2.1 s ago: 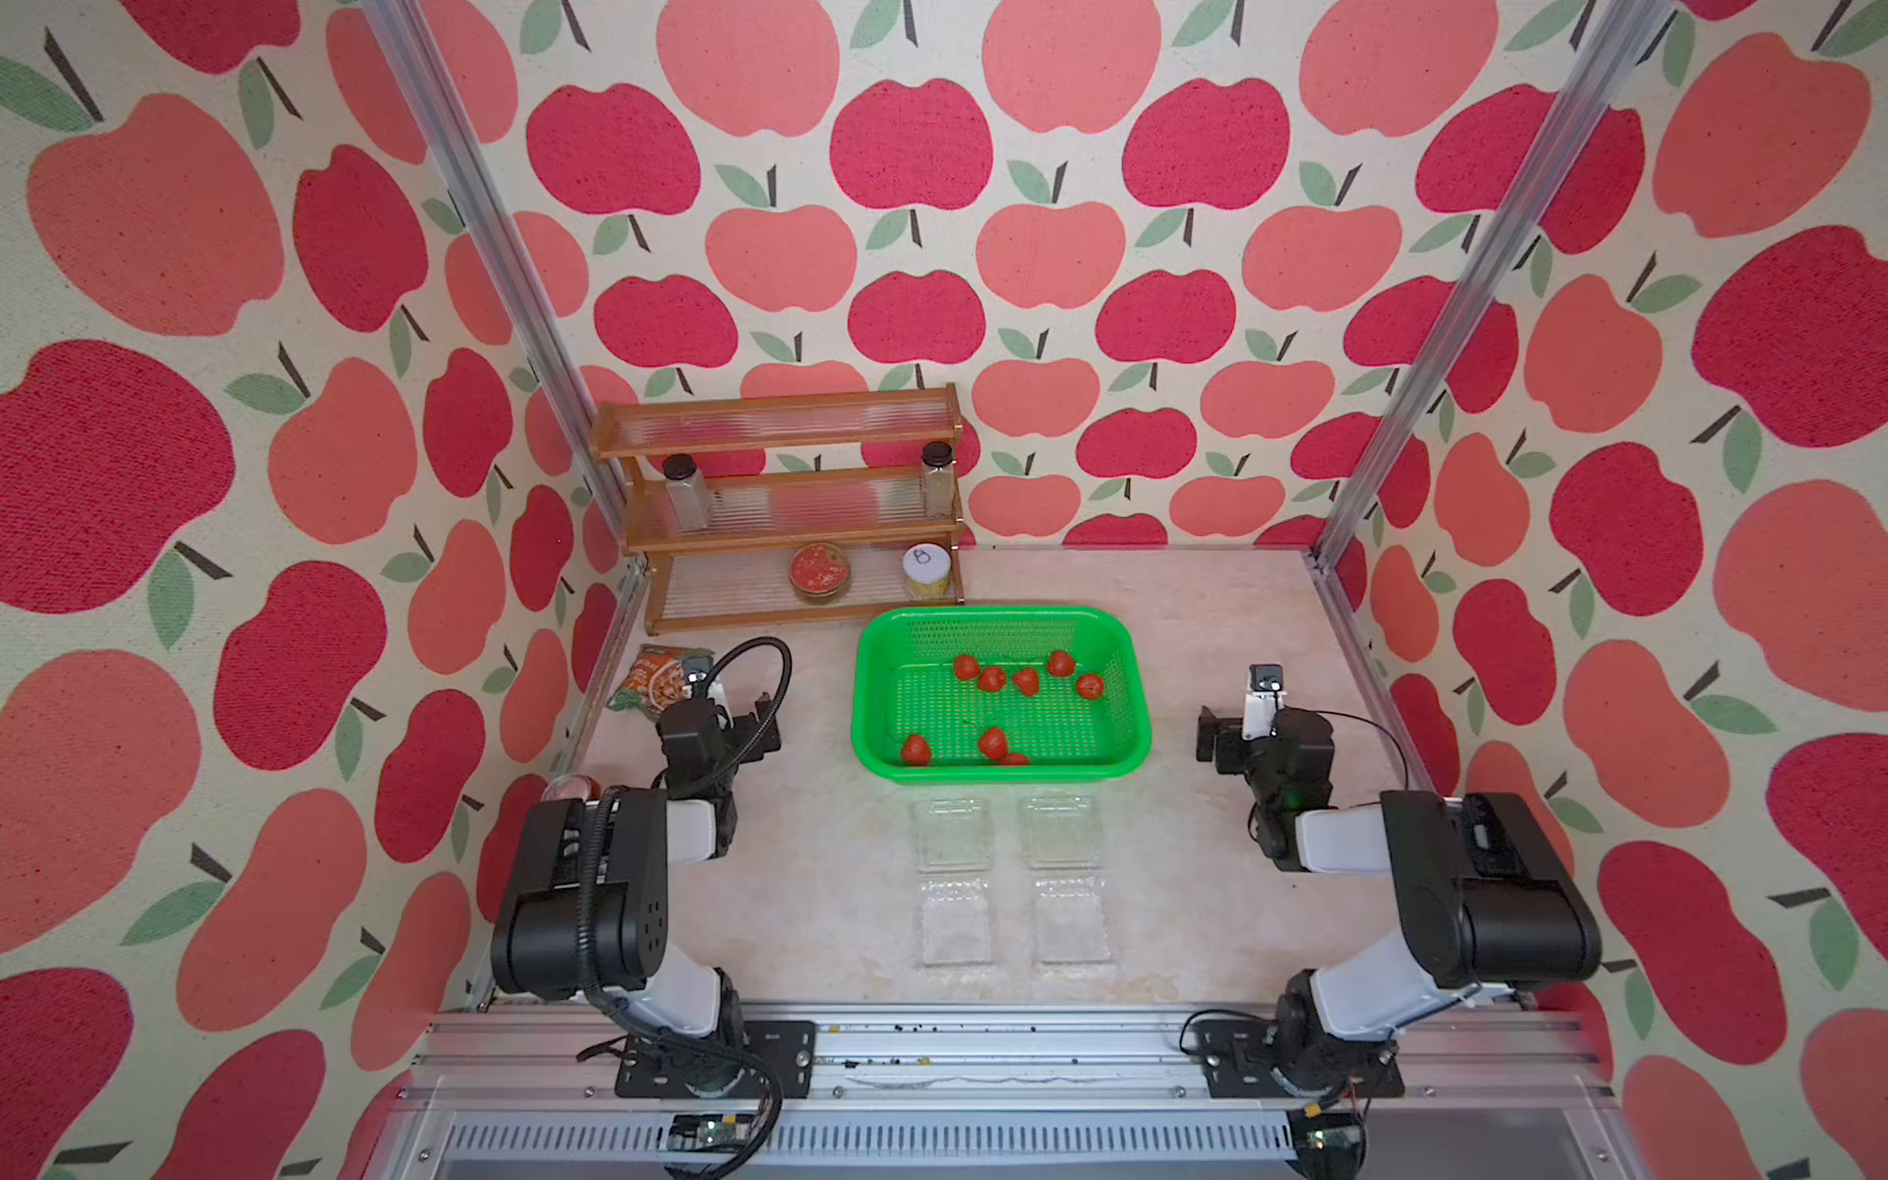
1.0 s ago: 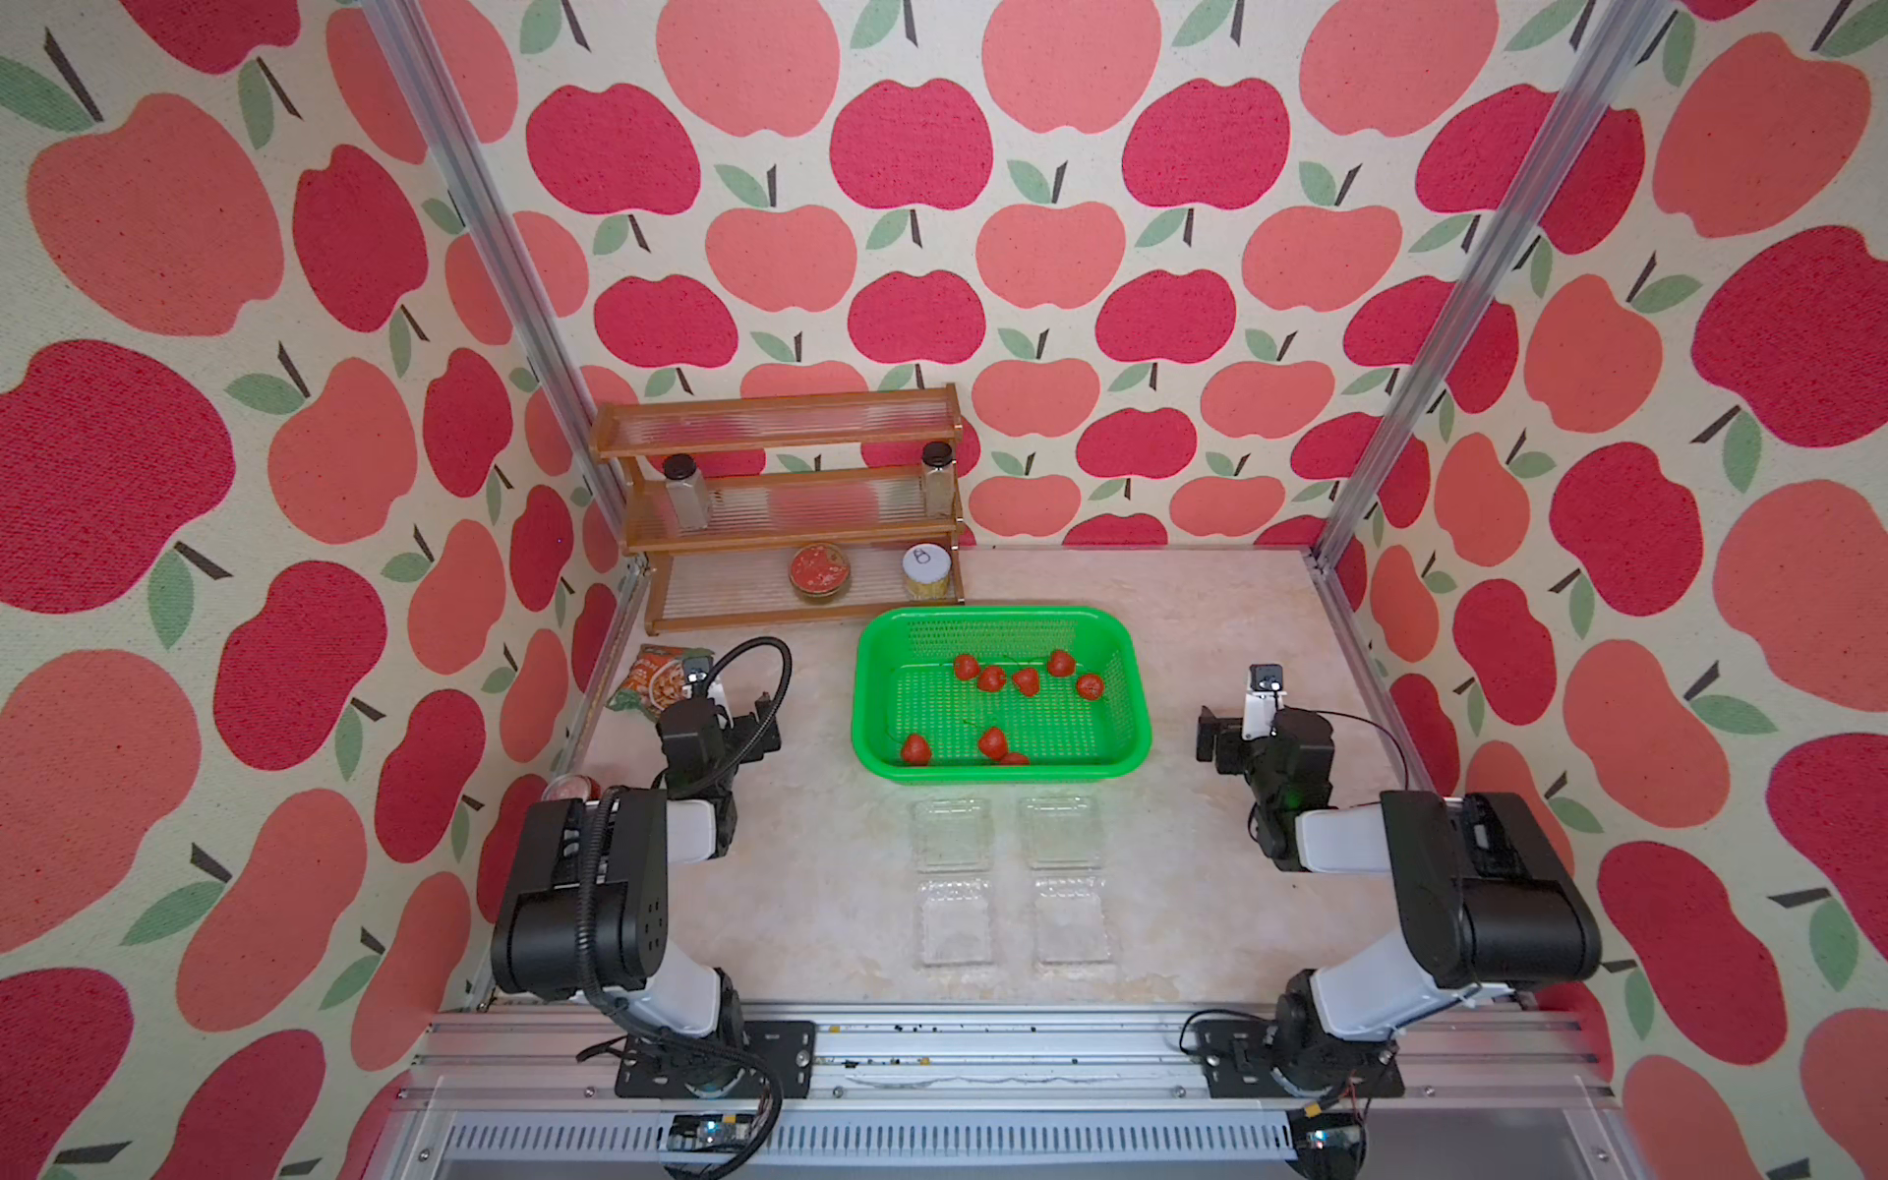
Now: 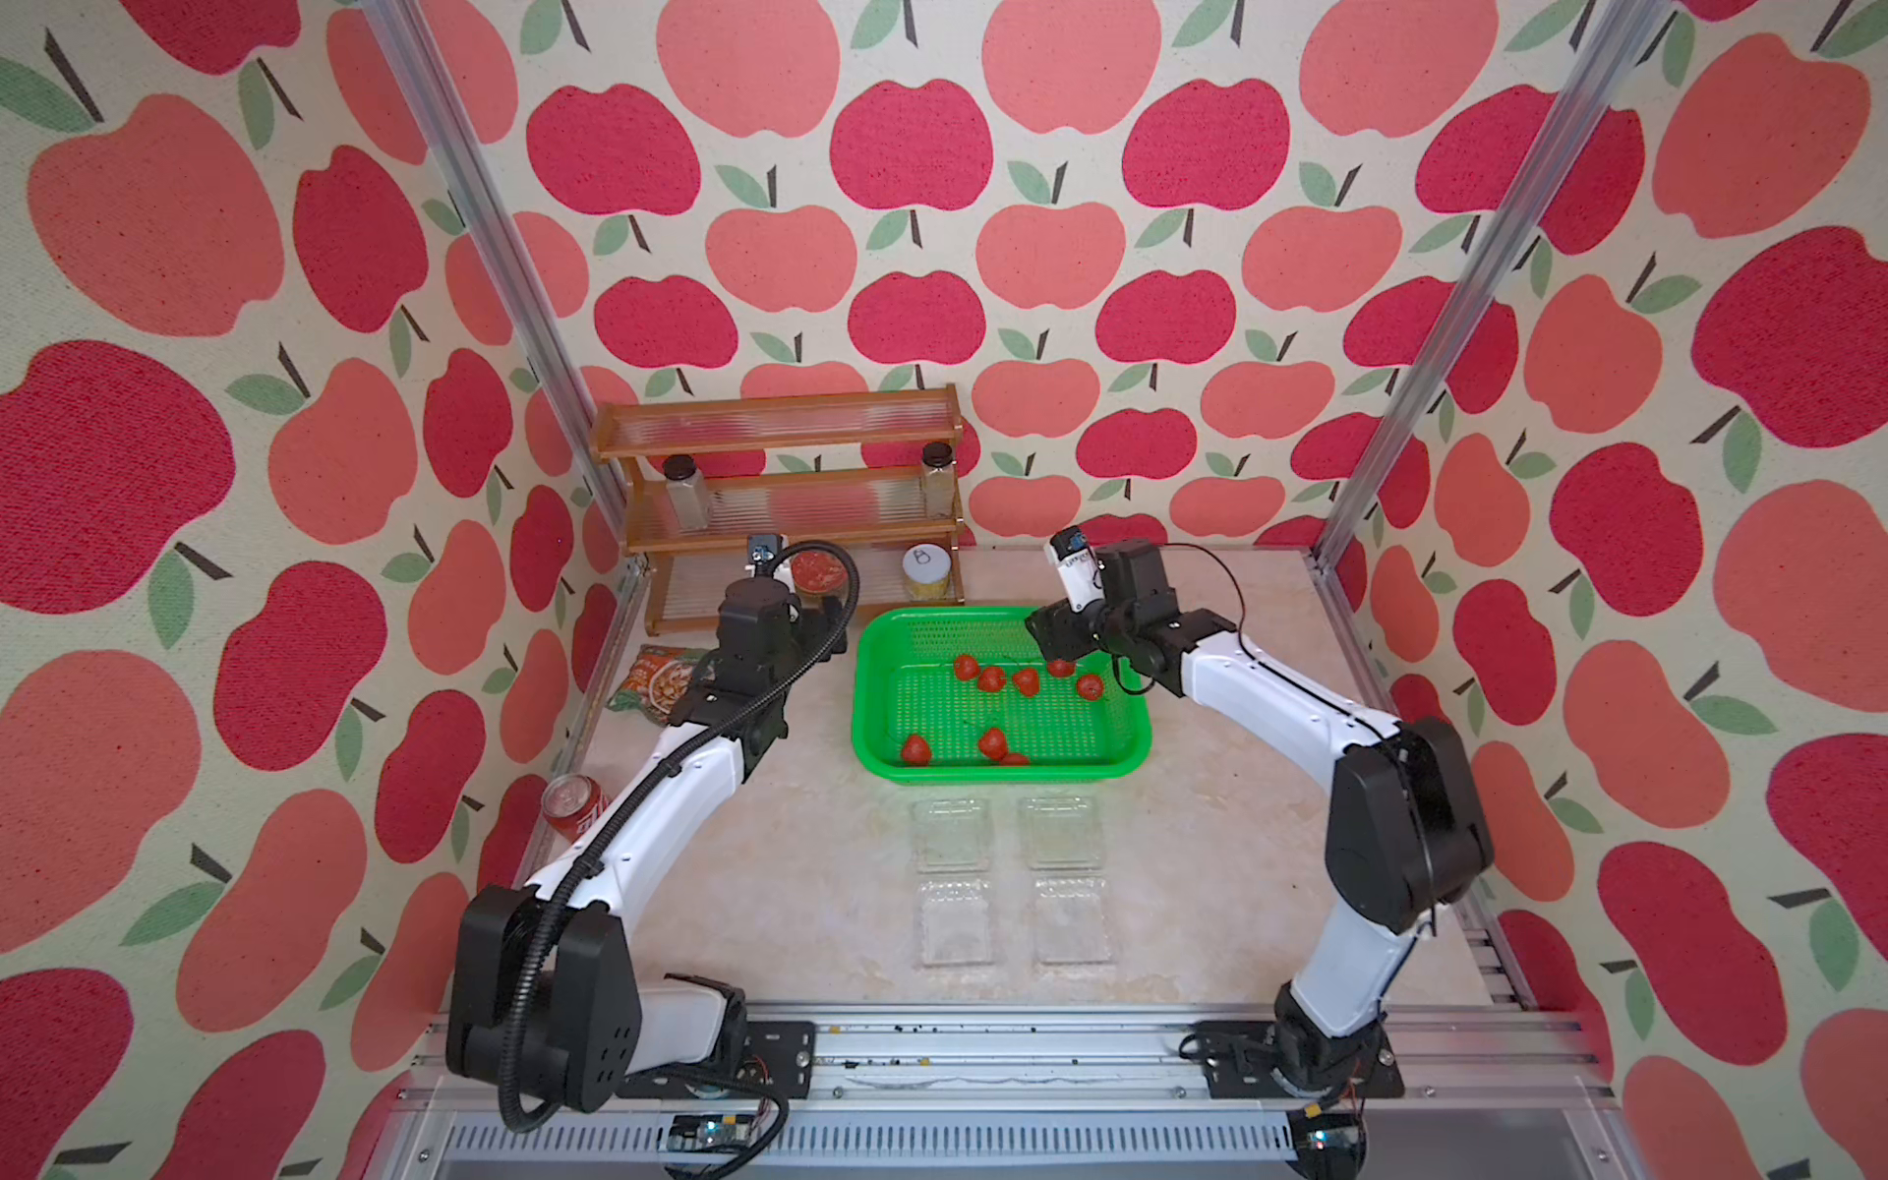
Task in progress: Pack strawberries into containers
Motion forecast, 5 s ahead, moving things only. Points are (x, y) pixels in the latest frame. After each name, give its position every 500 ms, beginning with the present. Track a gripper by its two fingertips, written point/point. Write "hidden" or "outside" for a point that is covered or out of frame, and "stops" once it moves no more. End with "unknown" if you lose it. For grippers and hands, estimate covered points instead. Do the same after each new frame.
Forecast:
red strawberry: (988, 678) (988, 678) (988, 678) (989, 678) (992, 678) (999, 667) (994, 719) (969, 881) (968, 939) (960, 942) (953, 944)
robot's left gripper: (765, 600)/(833, 596) (842, 656)/(904, 658) (843, 666)/(905, 667) (846, 667)/(907, 667) (842, 671)/(904, 670) (845, 673)/(907, 674) (836, 666)/(901, 662) (812, 692)/(881, 677) (804, 700)/(876, 685) (800, 699)/(875, 684) (773, 691)/(844, 665)
robot's right gripper: (1027, 622)/(1073, 602) (1000, 675)/(1021, 667) (997, 682)/(1016, 675) (1000, 687)/(1016, 682) (1005, 690)/(1015, 687) (1011, 681)/(1012, 681) (1010, 680)/(1010, 679) (995, 934)/(995, 934) (976, 951)/(998, 933) (993, 691)/(1032, 679) (952, 664)/(983, 647)

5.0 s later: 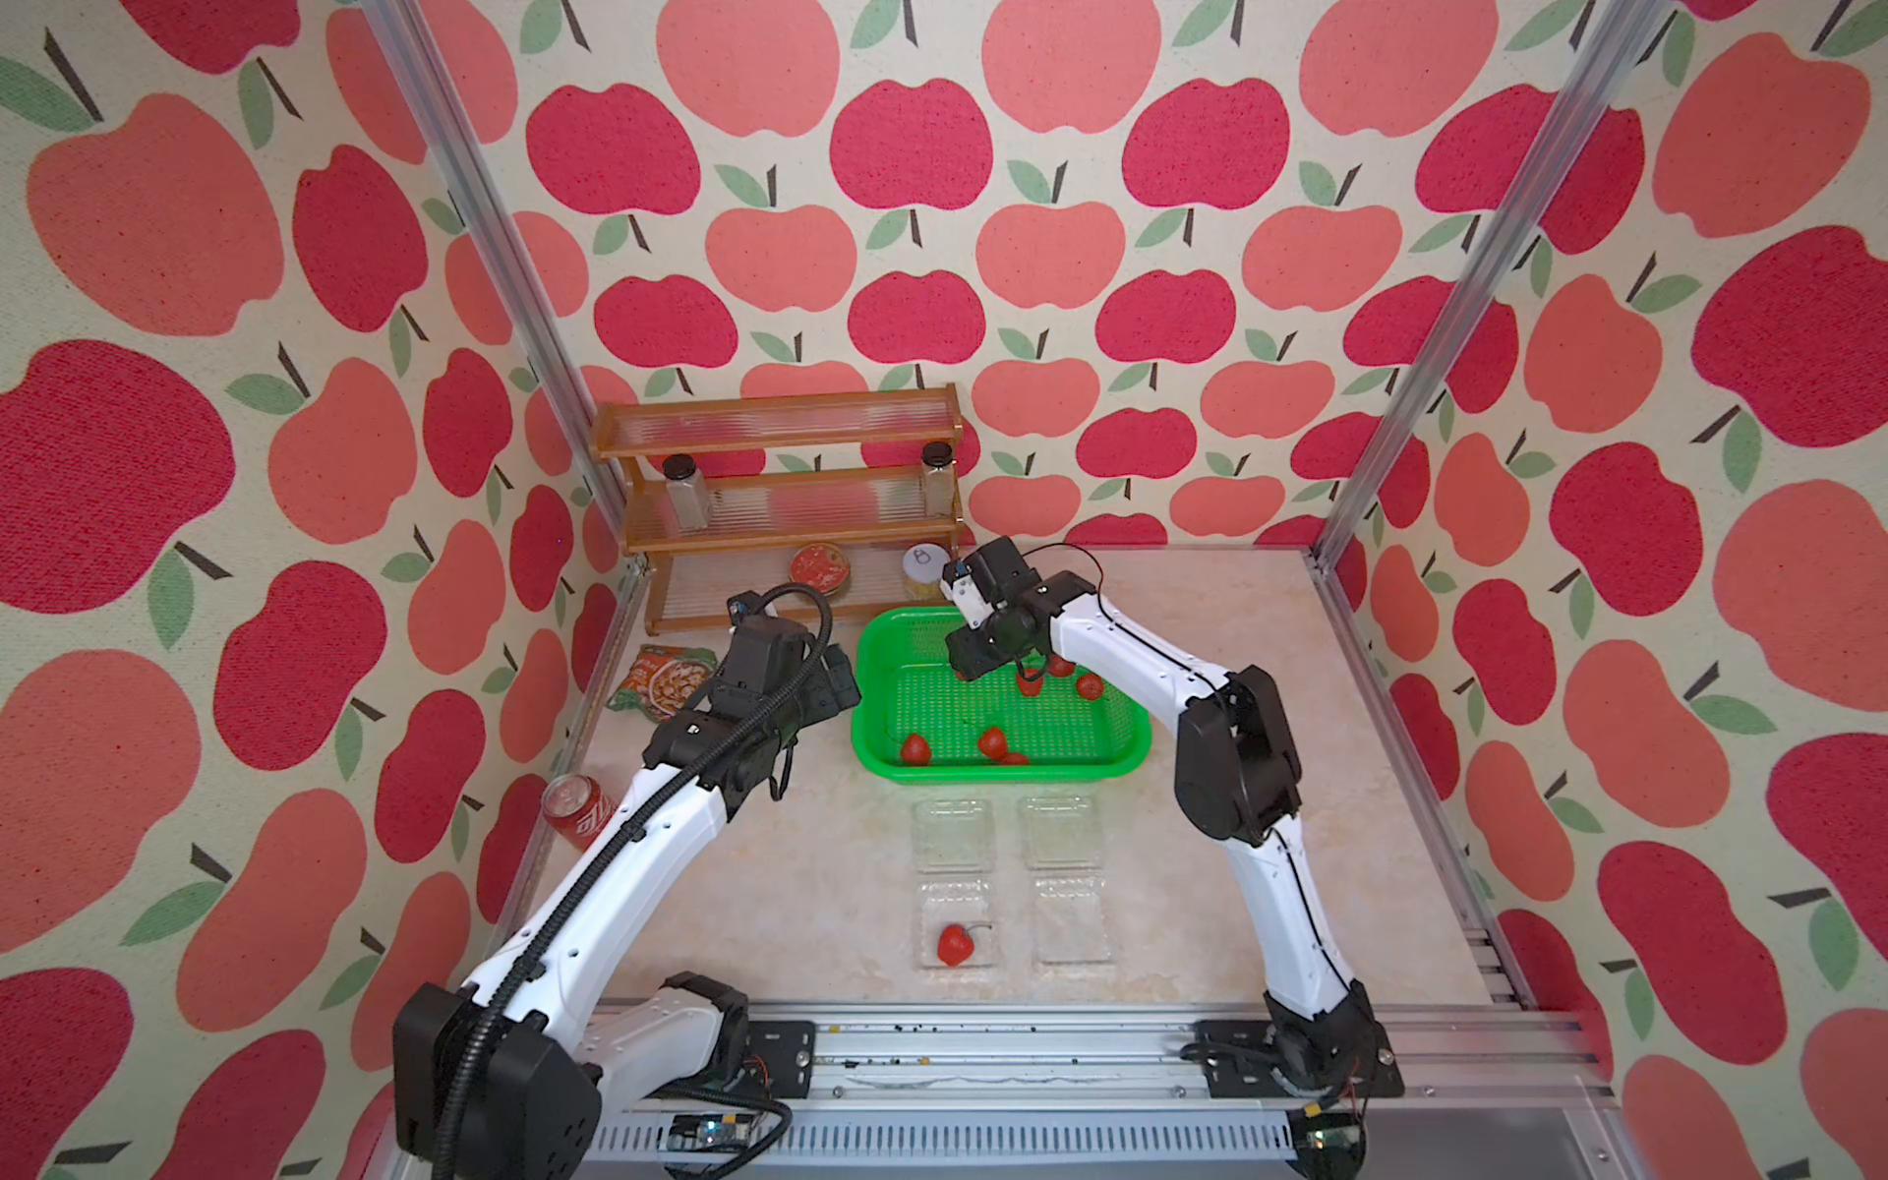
red strawberry: (965, 667) hidden hidden hidden hidden (997, 900) hidden hidden (962, 904) stops
robot's left gripper: (773, 691)/(845, 665) (779, 696)/(848, 670) (781, 695)/(850, 669) (781, 695)/(850, 669) (809, 690)/(882, 670) (822, 700)/(897, 682) (808, 704)/(885, 683) (804, 705)/(880, 683) (800, 701)/(876, 678) stops
robot's right gripper: (952, 662)/(984, 645) (933, 676)/(959, 650) (942, 665)/(955, 650) (955, 662)/(956, 662) (975, 655)/(975, 655) (976, 891)/(977, 890) (954, 918)/(955, 918) (949, 914)/(961, 902) (1002, 752)/(1033, 739) (1030, 688)/(1061, 680) (1011, 658)/(1036, 652)

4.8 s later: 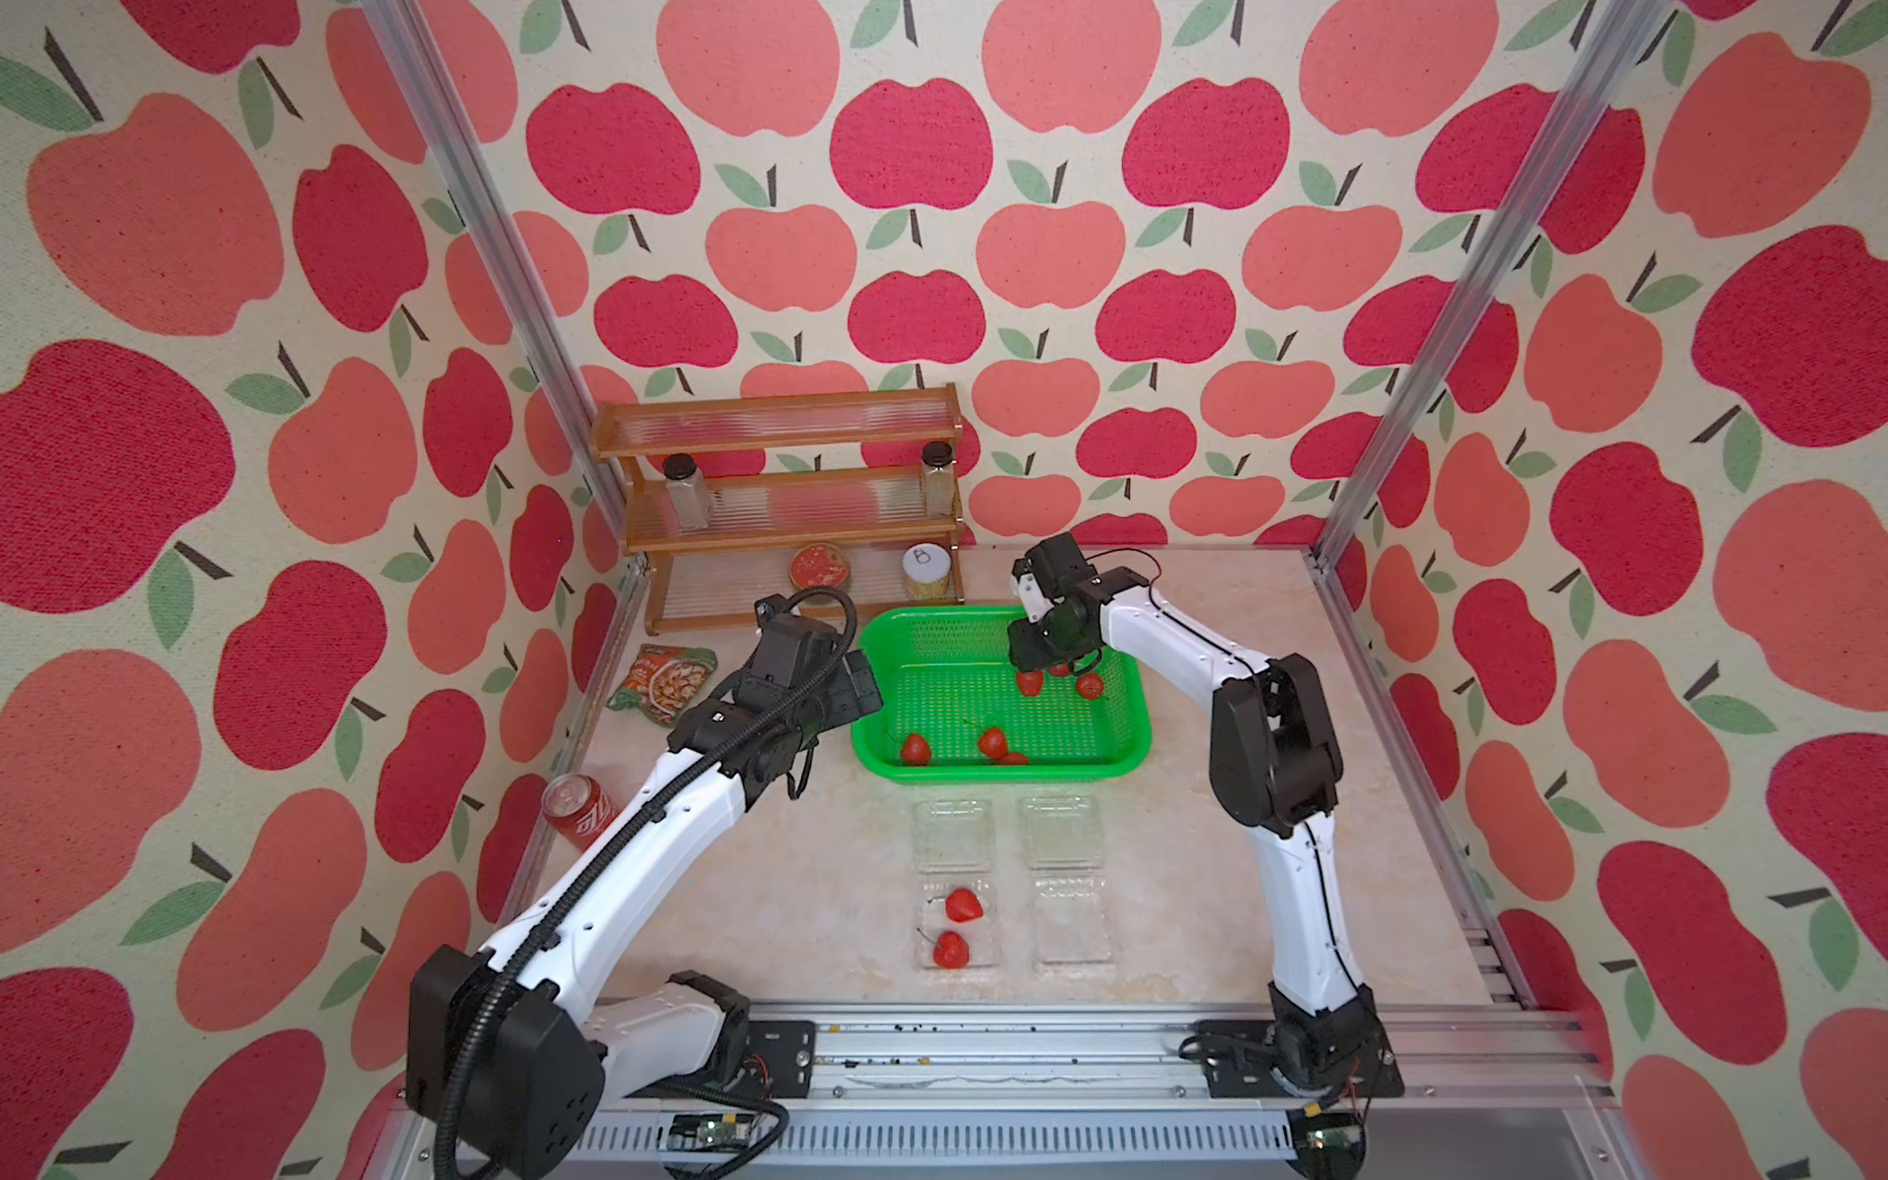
red strawberry: (1027, 681) (1030, 683) (1033, 684) (1042, 676) (1018, 708) (1003, 895) (991, 939) (979, 947) stops
robot's left gripper: (794, 699)/(867, 673) (796, 698)/(868, 674) (793, 698)/(865, 673) (793, 698)/(865, 673) (805, 698)/(878, 675) (828, 695)/(901, 672) (819, 688)/(893, 663) (819, 689)/(893, 664) (819, 689)/(893, 664) (799, 699)/(874, 672) (779, 741)/(851, 707)
robot's right gripper: (1012, 658)/(1040, 651) (1011, 657)/(1032, 652) (1019, 660)/(1027, 659) (1031, 659)/(1032, 659) (1008, 683)/(1009, 683) (987, 893)/(988, 893) (969, 918)/(969, 918) (962, 921)/(965, 919) (958, 911)/(973, 902) (921, 908)/(936, 896) (941, 838)/(960, 829)

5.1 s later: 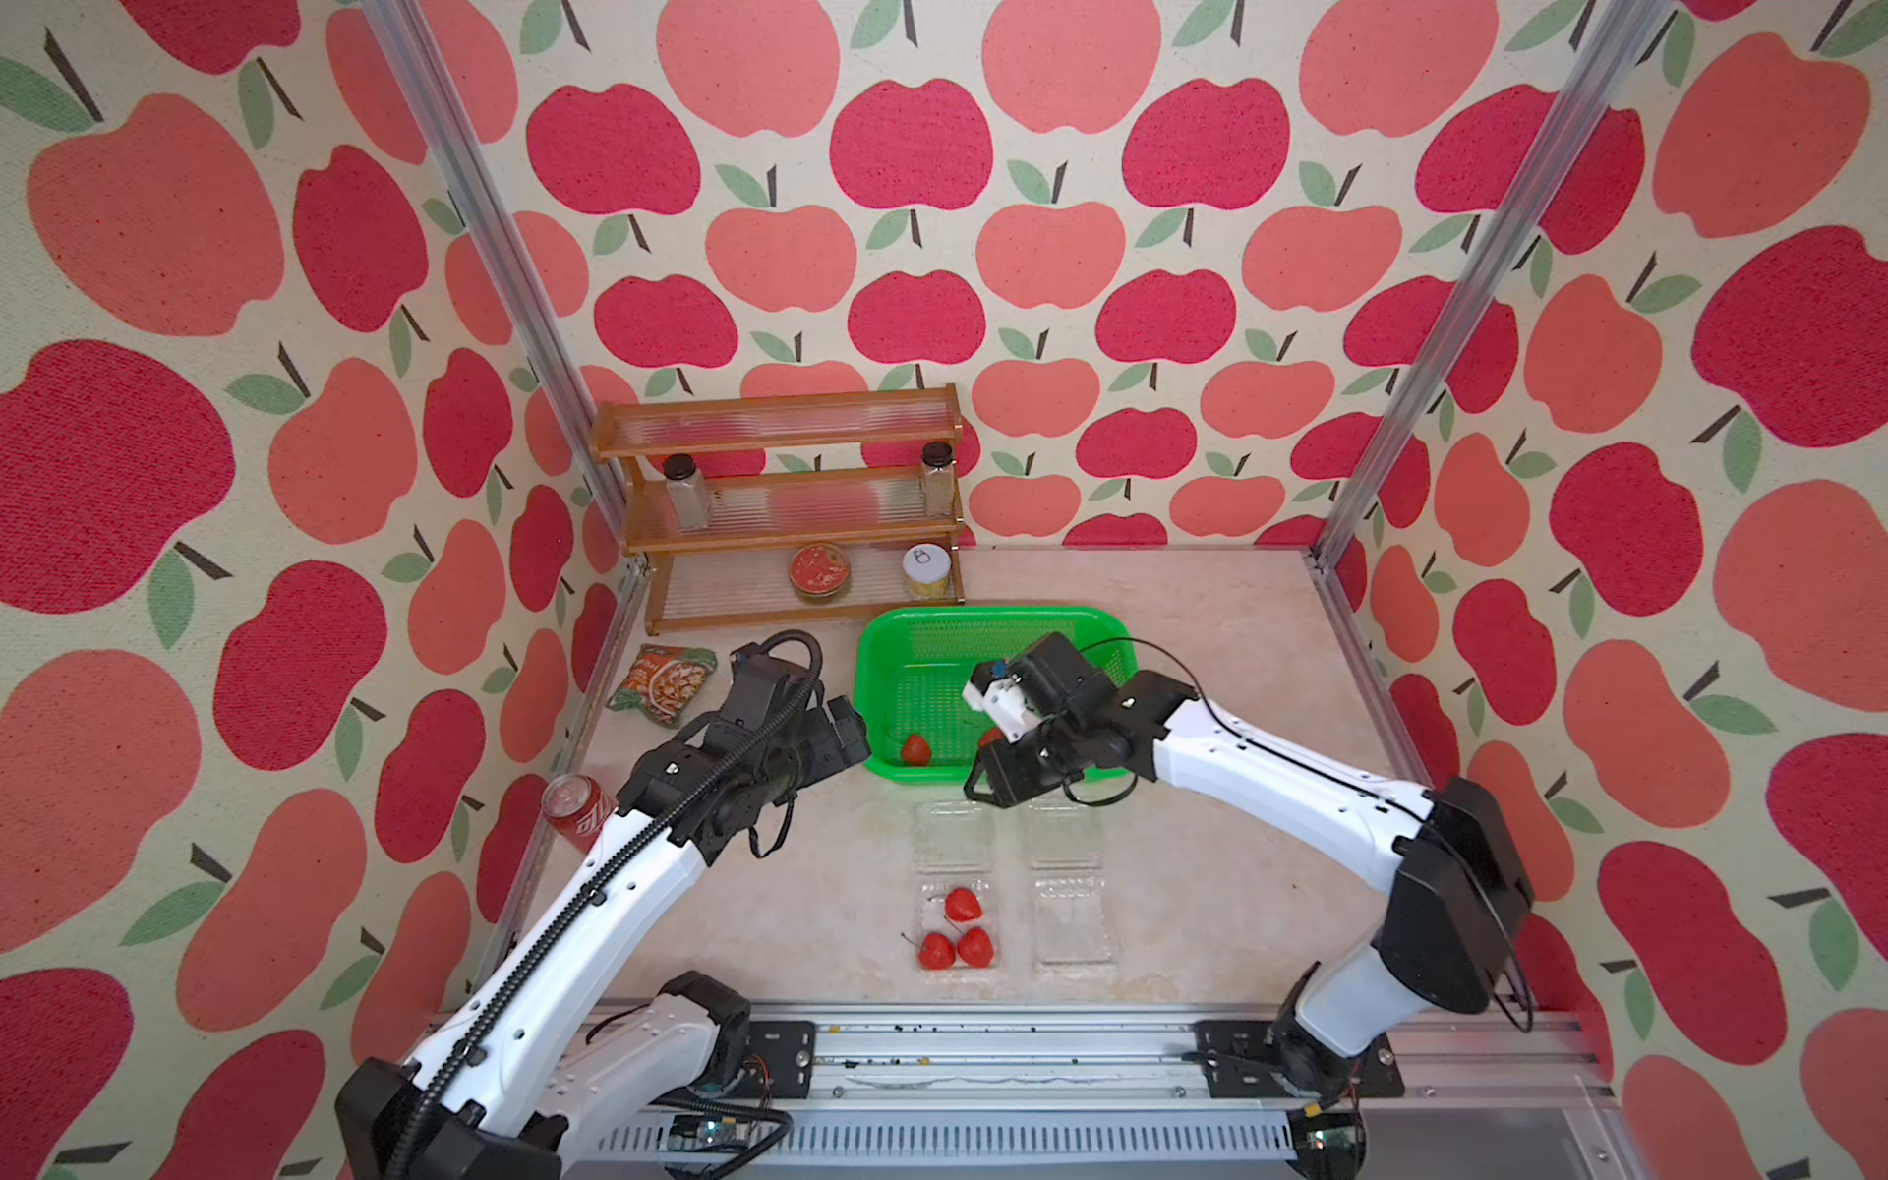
robot's left gripper: (787, 760)/(859, 727) (799, 815)/(870, 781) (808, 814)/(879, 781) (810, 811)/(881, 777) (813, 815)/(883, 781) (812, 814)/(882, 780) (813, 814)/(883, 780) (812, 813)/(882, 779) (801, 817)/(872, 783) (788, 799)/(859, 762) (789, 808)/(860, 771)
robot's right gripper: (967, 792)/(989, 784) (1046, 691)/(1071, 682) (1058, 682)/(1088, 664) (1068, 697)/(1099, 677) (1070, 697)/(1099, 678) (1068, 696)/(1096, 677) (1071, 695)/(1093, 680) (1066, 676)/(1088, 660) (1031, 710)/(1054, 688) (988, 883)/(1006, 850) (940, 947)/(959, 915)

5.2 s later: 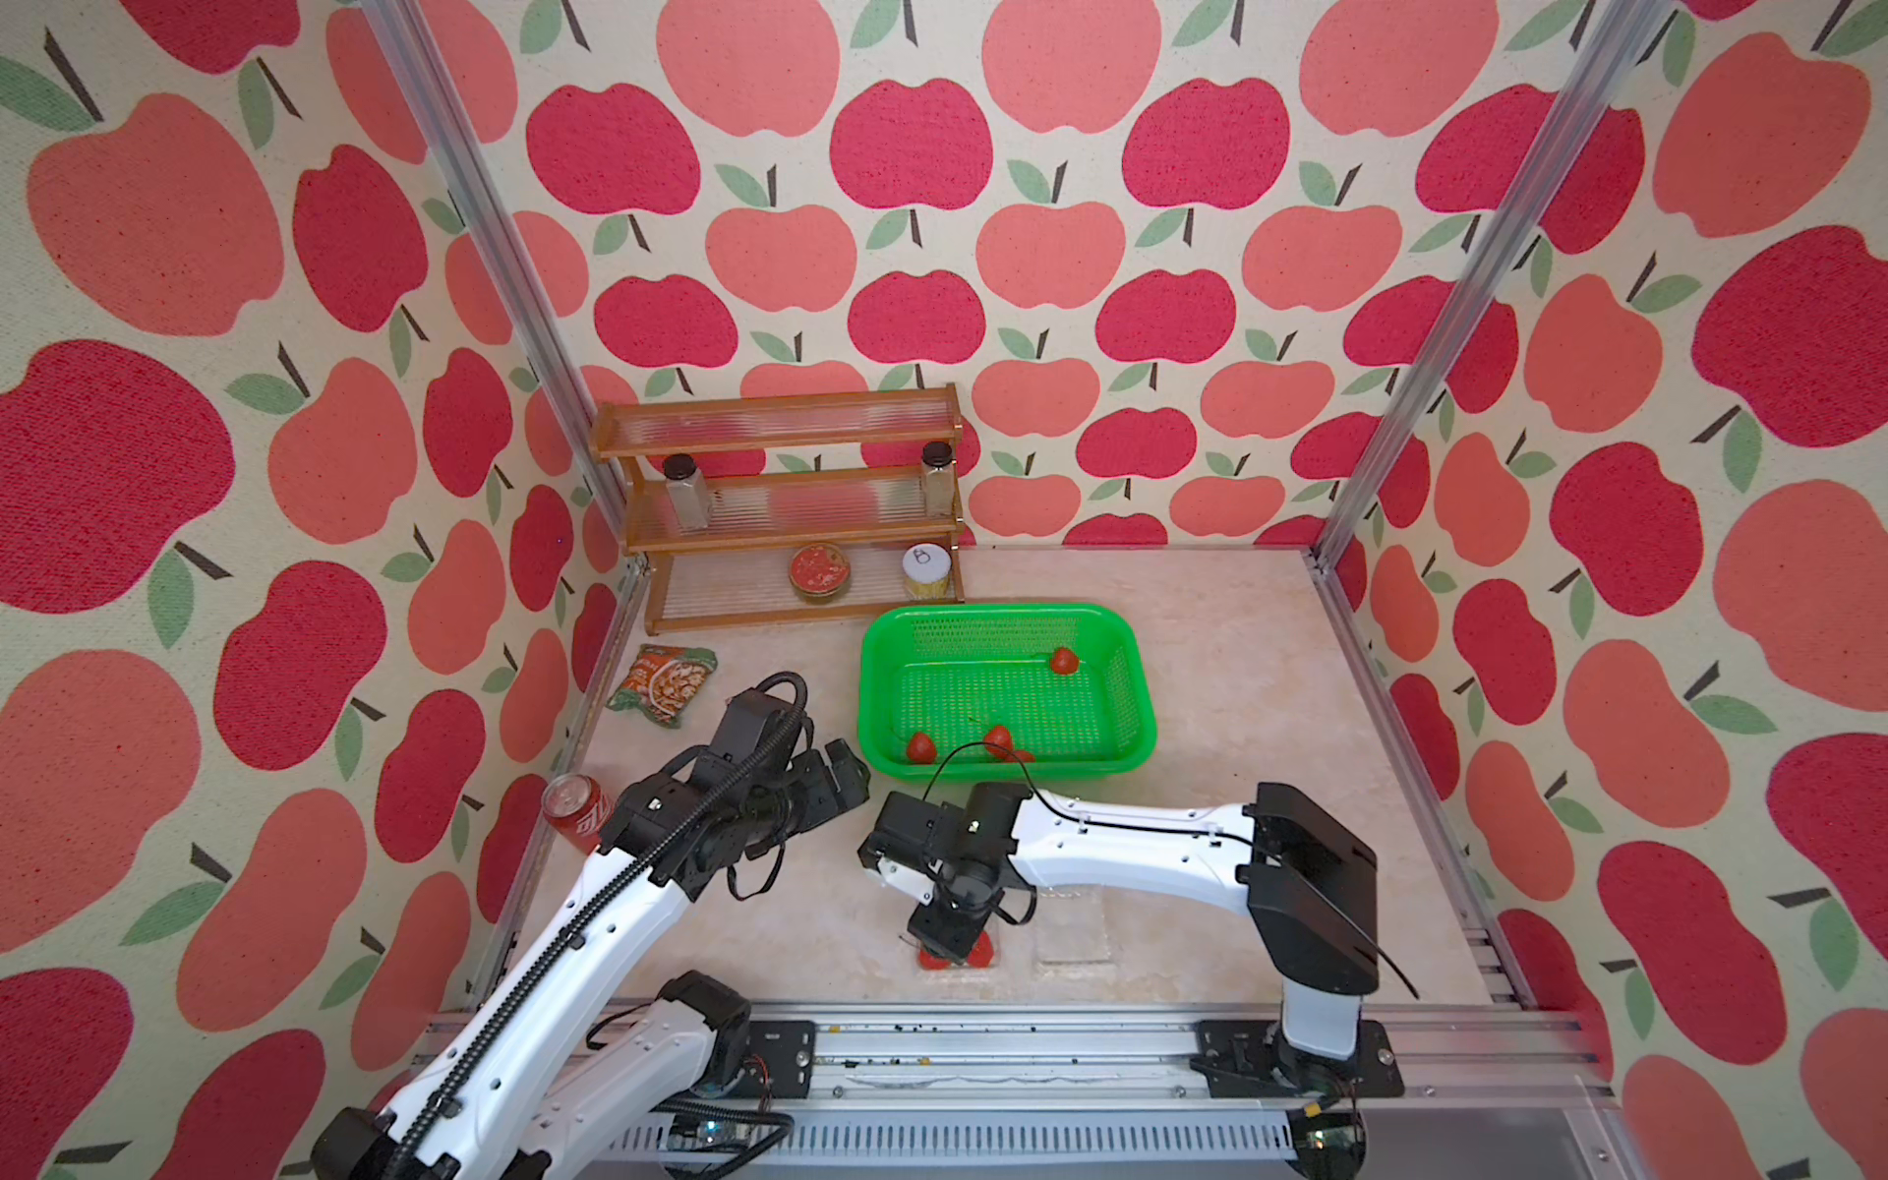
robot's left gripper: (793, 813)/(863, 775) (808, 846)/(876, 805) (870, 962)/(915, 940) (902, 966)/(902, 966) (895, 952)/(896, 952) (905, 934)/(905, 933) (922, 900)/(923, 900) (914, 864)/(915, 864) (905, 872)/(906, 871) (893, 849)/(908, 841) (902, 836)/(922, 825)
robot's right gripper: (933, 951)/(952, 919) (929, 935)/(953, 899) (963, 859)/(995, 828) (982, 867)/(1013, 843) (980, 849)/(1011, 830) (981, 846)/(1012, 827) (997, 834)/(1029, 820) (979, 784)/(1010, 773) (969, 783)/(998, 772) (979, 838)/(1006, 831) (979, 833)/(1006, 831)

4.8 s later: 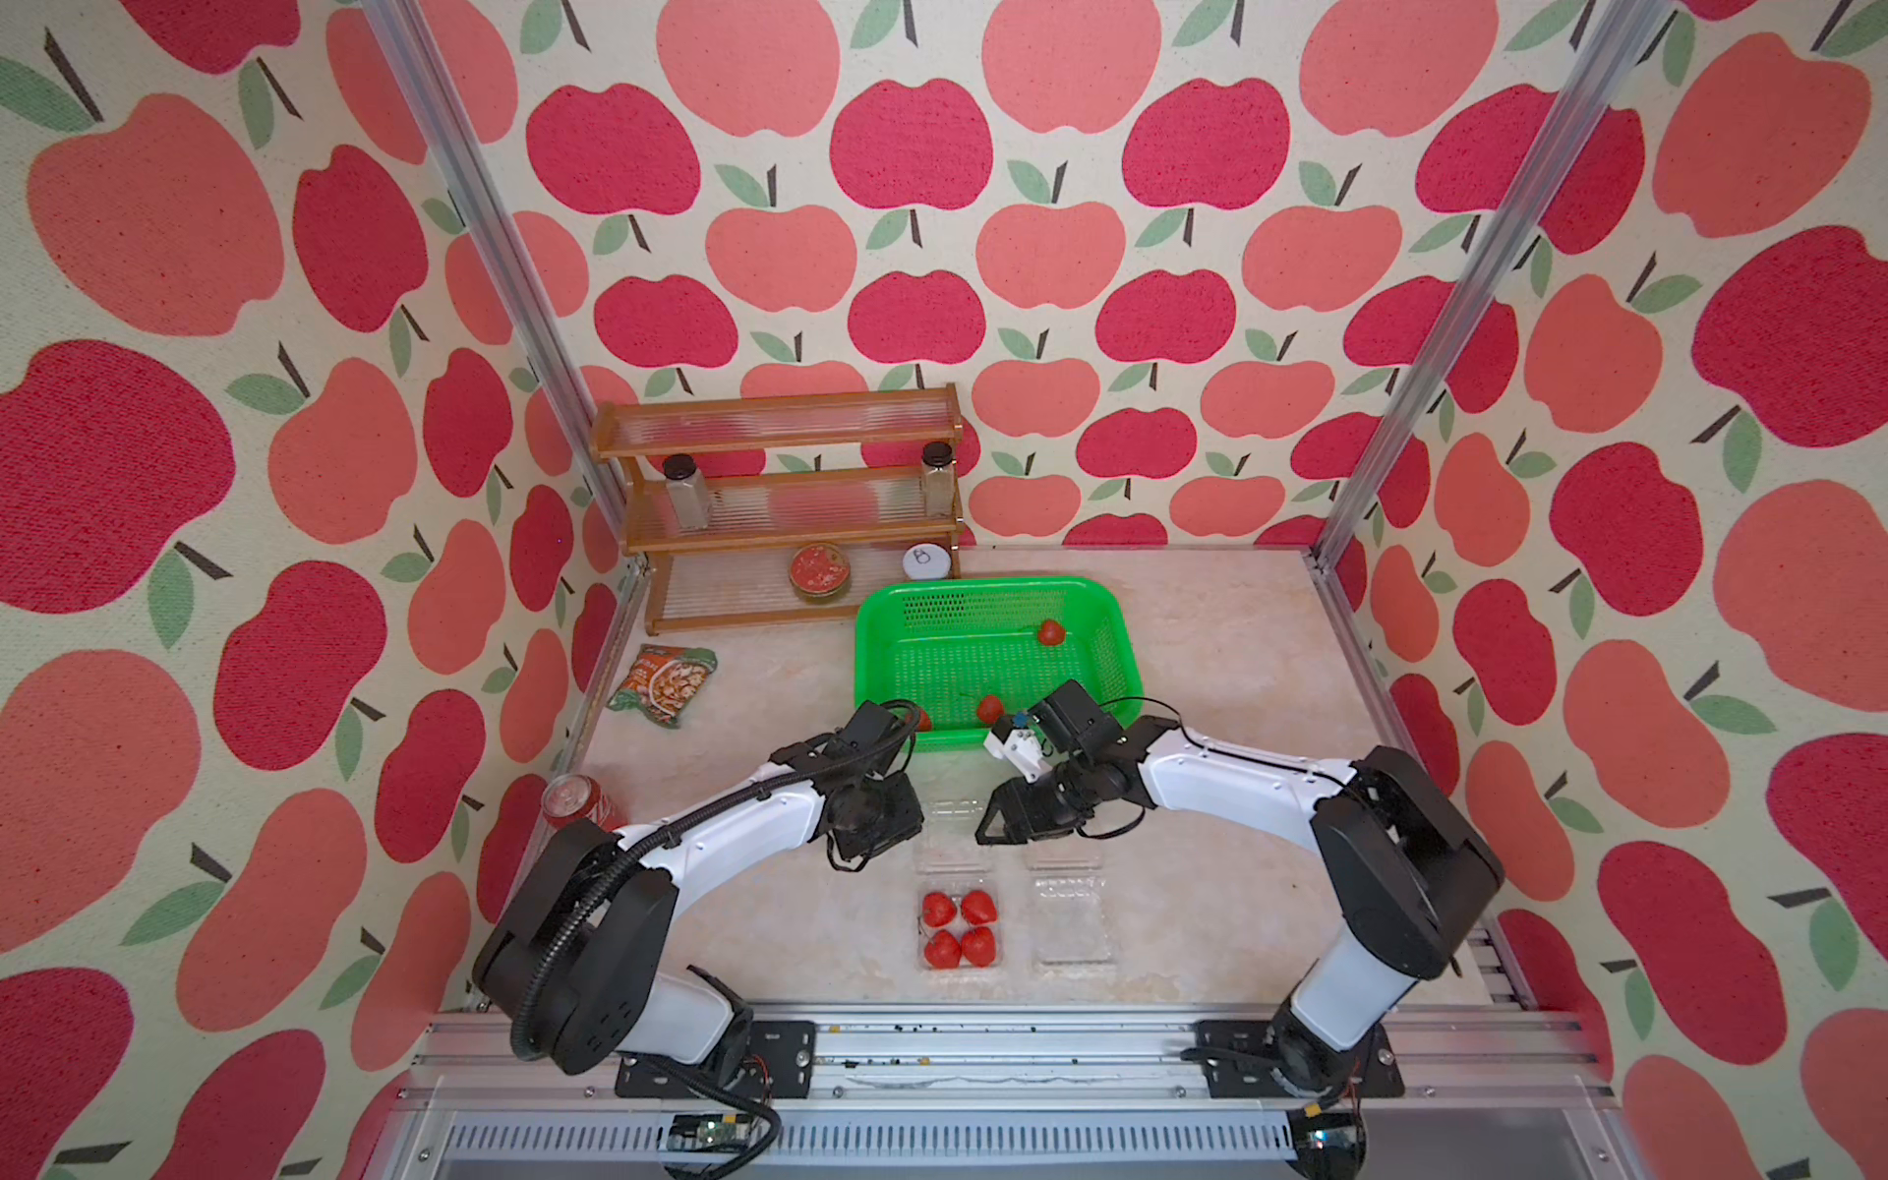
robot's left gripper: (897, 838)/(917, 828) (909, 836)/(928, 826) (917, 827)/(934, 818) (919, 816)/(936, 807) (923, 797)/(939, 788) (922, 788)/(940, 779) (923, 774)/(953, 759) (909, 769)/(941, 753) (875, 804)/(908, 785) (856, 828)/(890, 805) (850, 859)/(884, 835)
robot's right gripper: (979, 838)/(1005, 834) (976, 836)/(1003, 836) (966, 829)/(991, 829) (959, 819)/(983, 819) (955, 812)/(980, 811) (951, 813)/(978, 807) (950, 815)/(977, 808) (948, 809)/(974, 801) (945, 816)/(969, 803) (937, 848)/(959, 831) (934, 891)/(959, 878)

